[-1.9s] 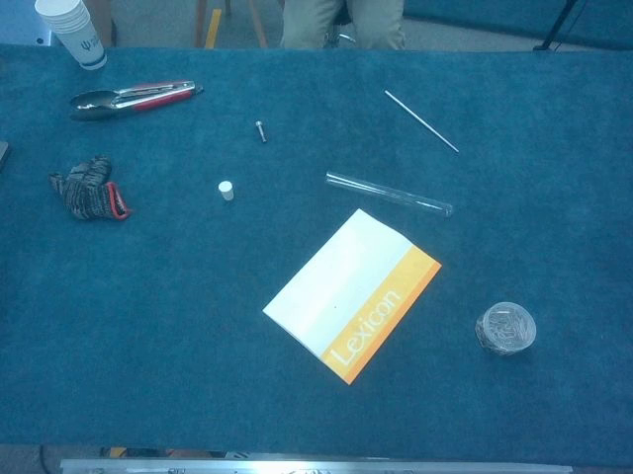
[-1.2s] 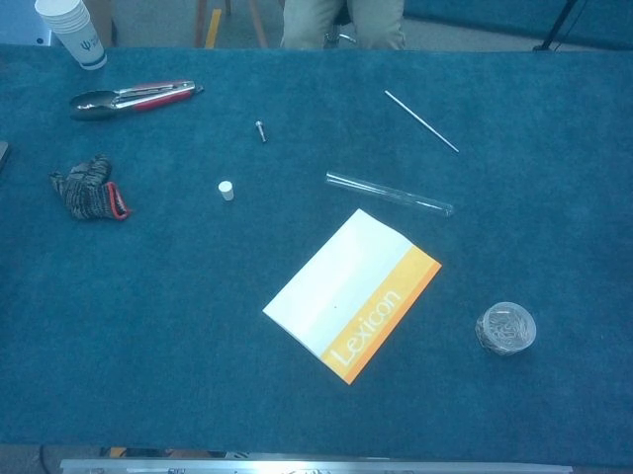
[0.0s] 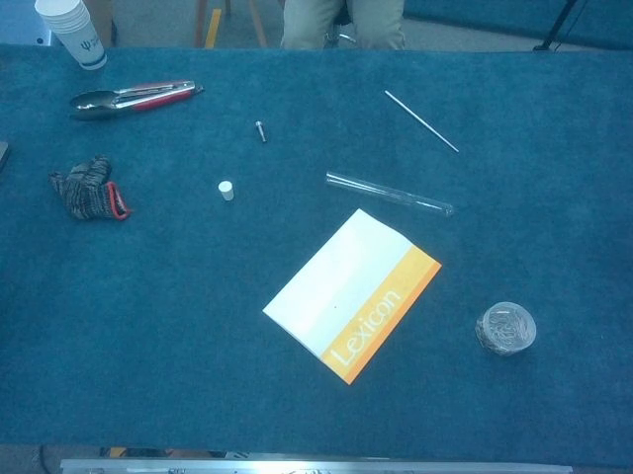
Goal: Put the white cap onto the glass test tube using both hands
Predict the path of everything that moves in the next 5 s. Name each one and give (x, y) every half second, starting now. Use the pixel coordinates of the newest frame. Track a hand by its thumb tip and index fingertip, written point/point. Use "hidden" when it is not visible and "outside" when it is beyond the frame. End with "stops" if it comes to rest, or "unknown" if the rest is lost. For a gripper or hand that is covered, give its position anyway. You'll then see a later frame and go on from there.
left robot hand: outside (75, 185)/(98, 123) (132, 183)/(150, 141) (172, 181)/(186, 150) (200, 183)/(208, 158) (222, 191)/(223, 170) (224, 195)/(225, 175) (229, 196)/(230, 178) (228, 196)/(229, 180) (228, 196)/(229, 182) (229, 197)/(231, 185)

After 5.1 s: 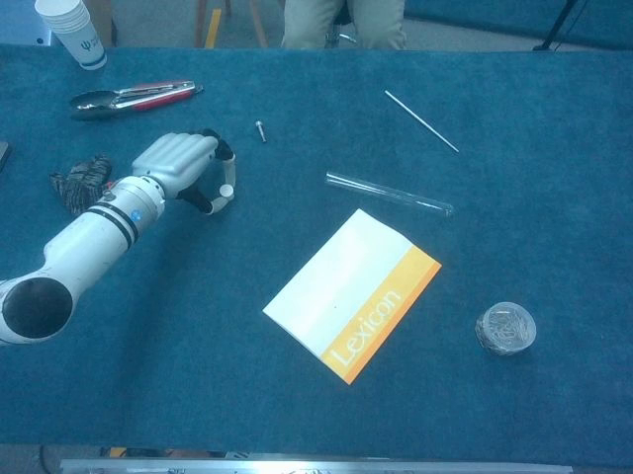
white cap: (228, 193) (220, 178) (172, 162) (143, 142) (135, 137) (135, 139) (135, 140) (132, 141) (123, 140) (119, 138) (116, 136)
left robot hand: (229, 198)/(231, 186) (221, 183)/(223, 172) (173, 168)/(178, 156) (144, 150)/(149, 134) (135, 146)/(141, 129) (135, 148)/(141, 131) (136, 149)/(142, 133) (133, 150)/(139, 134) (123, 149)/(130, 132) (120, 147)/(127, 131) (117, 145)/(124, 128)
right robot hand: outside outside outside (616, 128)/(608, 87) (543, 150)/(525, 112) (487, 169)/(472, 131) (454, 186)/(441, 149) (429, 195)/(419, 160) (402, 202)/(394, 169) (386, 202)/(379, 172) (381, 199)/(374, 177)

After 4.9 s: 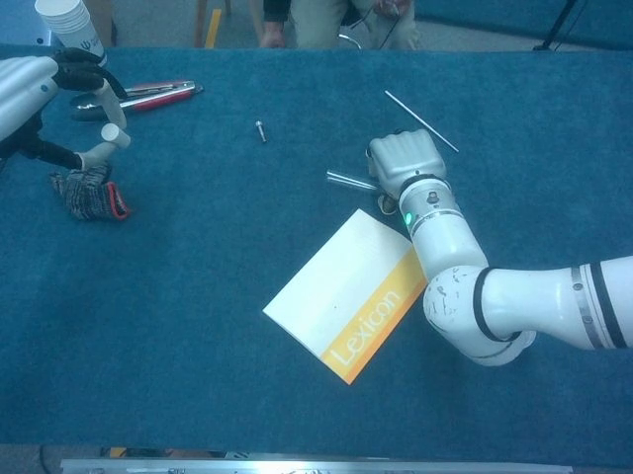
white cap: (116, 136) (119, 137) (120, 138) (122, 139) (125, 140) (127, 141) (127, 141) (123, 139) (114, 128) (120, 101) (137, 84)
glass test tube: (390, 192) (388, 188) (387, 187) (387, 187) (387, 187) (388, 189) (387, 191) (385, 191) (390, 174) (399, 142) (379, 136)
left robot hand: (117, 145)/(124, 127) (120, 147)/(126, 129) (121, 147)/(128, 131) (122, 148)/(129, 131) (125, 149)/(132, 132) (127, 150)/(135, 133) (127, 150)/(135, 133) (123, 148)/(131, 131) (114, 138)/(121, 120) (120, 111)/(127, 93) (137, 93)/(145, 75)
right robot hand: (381, 199)/(374, 177) (379, 195)/(373, 180) (378, 194)/(372, 181) (380, 196)/(373, 179) (383, 196)/(376, 173) (385, 198)/(379, 175) (383, 200)/(381, 184) (380, 199)/(379, 185) (384, 181)/(382, 166) (399, 151)/(396, 135) (382, 147)/(378, 130)

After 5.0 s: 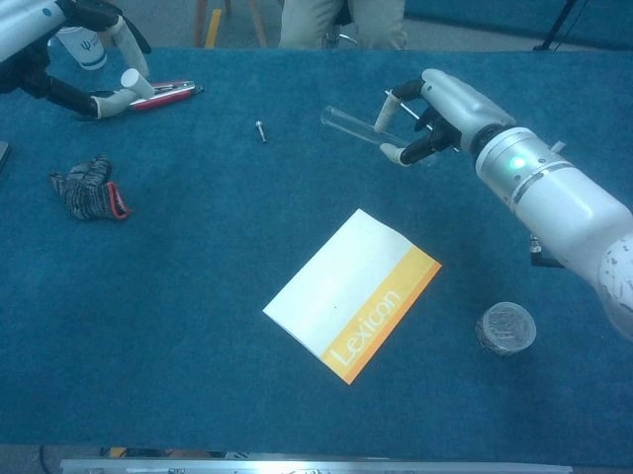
white cap: (137, 84) (151, 71) (167, 65) (182, 57) (191, 60) (205, 66) (208, 61) (208, 57) (209, 55) (211, 51) (212, 49)
glass test tube: (379, 136) (359, 136) (338, 135) (316, 128) (299, 122) (290, 122) (283, 122) (283, 119) (282, 115) (278, 112) (277, 111)
left robot hand: (137, 93)/(145, 75) (150, 81)/(159, 62) (166, 73)/(175, 54) (183, 65)/(190, 46) (192, 68)/(198, 49) (205, 75)/(212, 55) (208, 69)/(214, 50) (209, 65)/(214, 46) (210, 63)/(216, 45) (212, 60)/(217, 41) (213, 58)/(218, 39)
right robot hand: (382, 147)/(378, 130) (364, 148)/(360, 131) (343, 148)/(339, 130) (321, 141)/(318, 124) (304, 135)/(301, 118) (295, 135)/(292, 118) (287, 134)/(286, 118) (287, 132)/(286, 116) (286, 127)/(285, 111) (283, 126)/(282, 109) (281, 124)/(280, 108)

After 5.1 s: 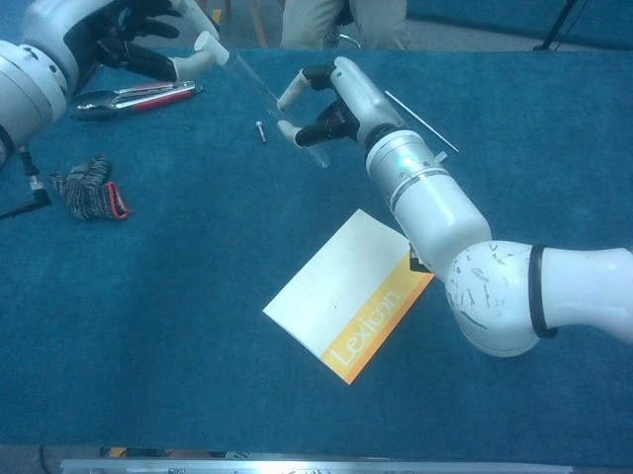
white cap: (212, 48) (213, 50) (214, 51) (211, 52) (213, 55) (215, 58) (221, 63) (220, 66) (220, 79) (241, 114) (282, 165)
glass test tube: (277, 111) (275, 109) (274, 109) (273, 110) (273, 110) (273, 110) (277, 108) (279, 106) (292, 109) (322, 125) (357, 161)
left robot hand: (213, 57)/(218, 39) (214, 59)/(218, 40) (215, 60)/(219, 41) (212, 60)/(216, 42) (215, 63)/(219, 44) (216, 66)/(220, 47) (222, 71)/(226, 53) (220, 72)/(225, 54) (197, 63)/(209, 31) (155, 55)/(166, 16) (113, 49)/(125, 1)
right robot hand: (280, 123)/(280, 108) (277, 122)/(277, 106) (277, 122)/(276, 105) (276, 123)/(275, 107) (275, 122)/(275, 106) (274, 121)/(273, 105) (276, 117)/(275, 101) (279, 115)/(277, 99) (292, 116)/(289, 100) (319, 132)/(315, 117) (353, 168)/(349, 154)

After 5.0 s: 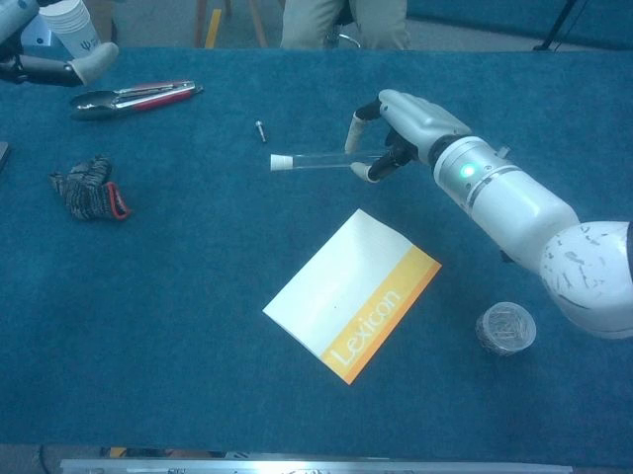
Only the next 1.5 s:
white cap: (282, 162) (283, 209) (283, 226) (283, 229)
glass test tube: (357, 159) (349, 192) (347, 203) (346, 205)
left robot hand: (116, 47)/(127, 0) (80, 65)/(96, 14) (63, 61)/(80, 11) (32, 76)/(40, 13)
right robot hand: (353, 166)/(349, 152) (346, 198)/(342, 185) (349, 178)/(336, 132) (465, 122)/(456, 58)

